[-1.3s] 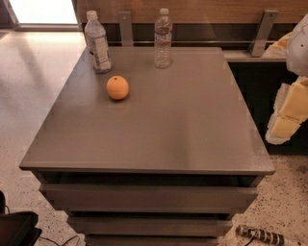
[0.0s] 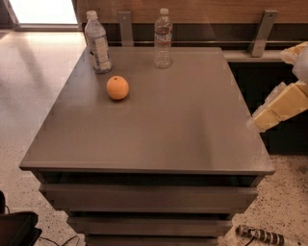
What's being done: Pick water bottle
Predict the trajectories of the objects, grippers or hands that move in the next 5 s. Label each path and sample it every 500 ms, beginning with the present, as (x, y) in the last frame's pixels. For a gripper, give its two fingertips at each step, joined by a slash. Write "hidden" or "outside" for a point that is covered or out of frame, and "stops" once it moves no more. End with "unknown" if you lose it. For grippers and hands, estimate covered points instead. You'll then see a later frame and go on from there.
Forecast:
robot gripper with yellow fingers: (251, 128)/(252, 120) (246, 104)/(249, 97) (242, 80)/(246, 74) (235, 63)/(240, 58) (222, 60)/(227, 55) (207, 57)/(211, 52) (186, 54)/(191, 50) (168, 51)/(173, 47) (159, 47)/(165, 42) (154, 46)/(160, 41) (149, 45)/(155, 40)

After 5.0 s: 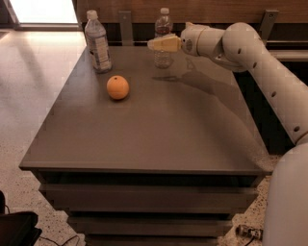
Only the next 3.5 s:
clear water bottle with red and blue label: (163, 40) (163, 40) (161, 40) (157, 41) (155, 41) (154, 40) (154, 36) (155, 25)
robot gripper with yellow fingers: (149, 45)/(155, 40) (144, 44)/(151, 39) (143, 42)/(152, 35) (144, 39)/(154, 31) (145, 38)/(153, 32) (144, 37)/(152, 30) (143, 33)/(152, 26) (144, 22)/(153, 16)

